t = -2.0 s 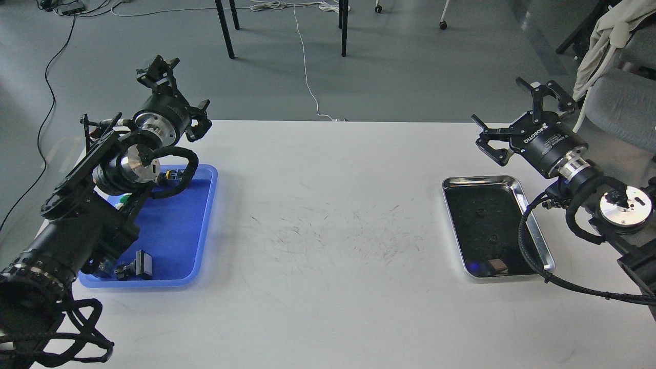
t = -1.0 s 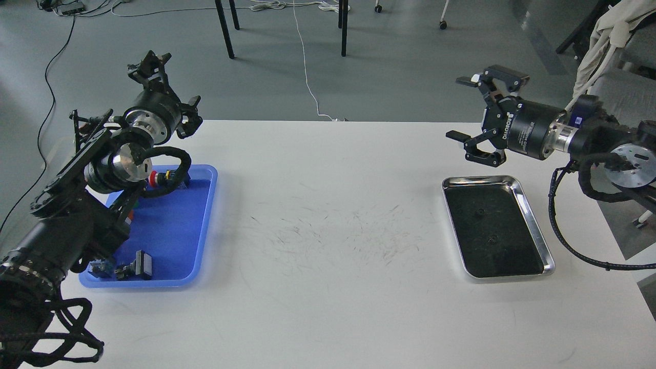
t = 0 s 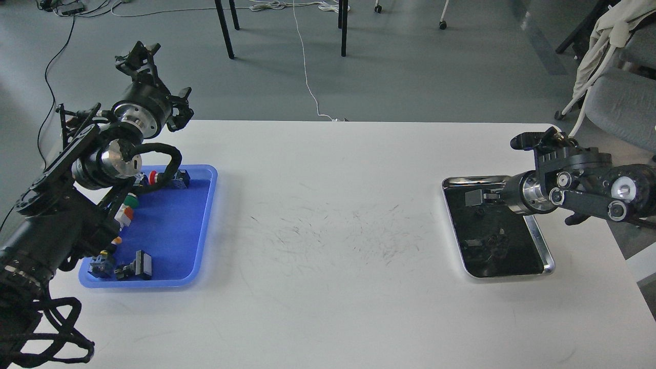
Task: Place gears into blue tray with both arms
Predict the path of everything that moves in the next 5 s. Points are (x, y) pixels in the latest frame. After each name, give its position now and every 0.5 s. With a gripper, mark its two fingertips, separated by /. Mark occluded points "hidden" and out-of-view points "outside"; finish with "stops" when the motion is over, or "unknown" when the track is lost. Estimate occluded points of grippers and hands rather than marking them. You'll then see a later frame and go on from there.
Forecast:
small black gear: (479, 214) (479, 214) (479, 214) (449, 212) (373, 205) (301, 201) (302, 233) (292, 242) stops
robot's left gripper: (154, 49)/(185, 87) (155, 50)/(185, 88) (155, 50)/(185, 89) (155, 50)/(185, 89) (154, 48)/(184, 87) (154, 48)/(185, 87) (154, 48)/(185, 86) (155, 49)/(185, 87) (163, 50)/(185, 91) (200, 114)/(182, 144) (298, 225)/(266, 206)
robot's right gripper: (471, 201)/(510, 201) (460, 208)/(496, 209) (468, 214)/(489, 215) (478, 211)/(479, 211) (365, 164)/(366, 164) (301, 201)/(302, 202) (301, 234)/(305, 235) (291, 219)/(319, 231) (306, 70)/(314, 113) (543, 58)/(495, 86) (561, 96)/(511, 118)

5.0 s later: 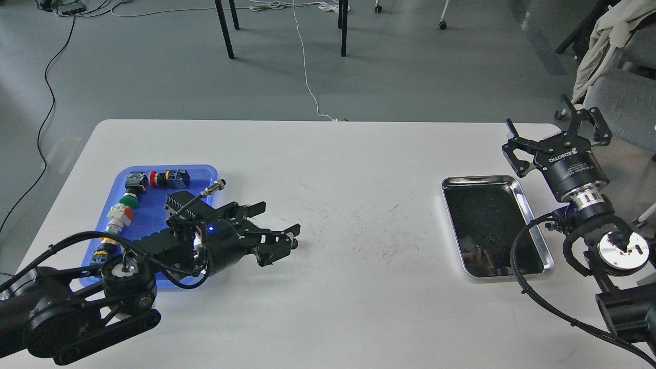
small black gear: (292, 243) (292, 243) (292, 243) (284, 240) (185, 197) (169, 201) (164, 210) stops
robot's left gripper: (298, 227)/(266, 208) (307, 256)/(279, 230) (299, 244)/(290, 236) (286, 239)/(285, 238) (185, 192)/(184, 191) (172, 198)/(170, 197) (181, 209)/(144, 201) (187, 118)/(152, 124) (211, 36)/(210, 77) (177, 56)/(197, 96) (164, 65)/(184, 105)
robot's right gripper: (561, 97)/(511, 118) (560, 101)/(510, 122) (560, 103)/(510, 124) (560, 103)/(511, 123) (555, 105)/(506, 125) (554, 105)/(505, 125) (554, 107)/(506, 127) (540, 98)/(493, 120) (502, 73)/(461, 105) (492, 72)/(472, 119) (464, 190)/(500, 203)

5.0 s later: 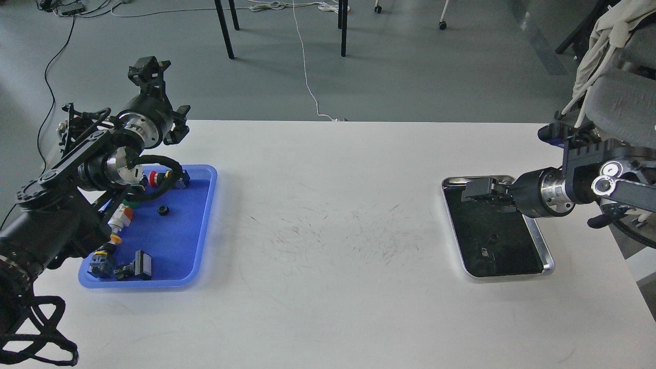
small black gear: (493, 238) (493, 238) (493, 238) (492, 237) (478, 226) (408, 171) (331, 178) (304, 228) (301, 245) stops
robot's left gripper: (164, 65)/(184, 105) (161, 70)/(181, 109) (161, 69)/(181, 108) (163, 69)/(183, 108) (162, 69)/(182, 108) (164, 68)/(184, 107) (162, 65)/(182, 104) (161, 63)/(182, 103) (162, 58)/(183, 98) (163, 57)/(182, 98) (173, 61)/(171, 102)
robot's right gripper: (464, 192)/(501, 204) (475, 230)/(512, 235) (472, 234)/(502, 237) (484, 241)/(503, 242) (489, 234)/(491, 234) (416, 172)/(419, 172) (330, 178)/(333, 179) (305, 227)/(308, 227) (296, 241)/(320, 246) (271, 174)/(302, 192) (434, 40)/(409, 84)

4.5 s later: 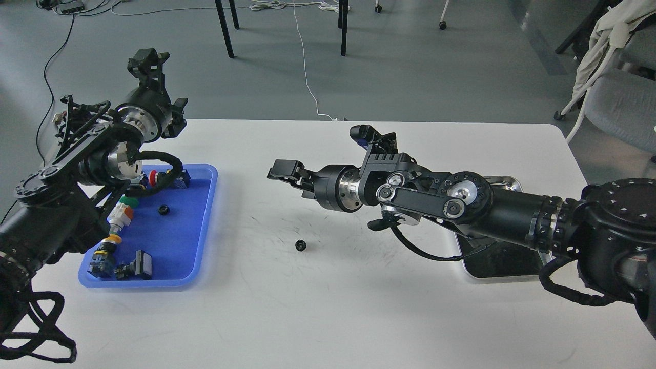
small black gear: (301, 245) (301, 245) (301, 245) (301, 245) (301, 245) (301, 245) (251, 234) (200, 222) (162, 217) (164, 233) (168, 238)
robot's left gripper: (162, 57)/(181, 98) (174, 63)/(170, 104) (261, 141)/(230, 150) (299, 230)/(269, 205) (312, 247)/(285, 224) (305, 255)/(288, 241) (301, 251)/(299, 249) (226, 189)/(223, 187) (163, 216)/(160, 215) (167, 231)/(157, 229) (171, 217)/(133, 210)
robot's right gripper: (270, 169)/(301, 189) (443, 40)/(416, 84) (578, 105)/(527, 127) (573, 110)/(522, 130) (567, 108)/(517, 128) (567, 108)/(516, 129) (566, 108)/(516, 129) (567, 108)/(516, 128) (564, 107)/(514, 128) (565, 108)/(515, 129) (556, 108)/(507, 130)

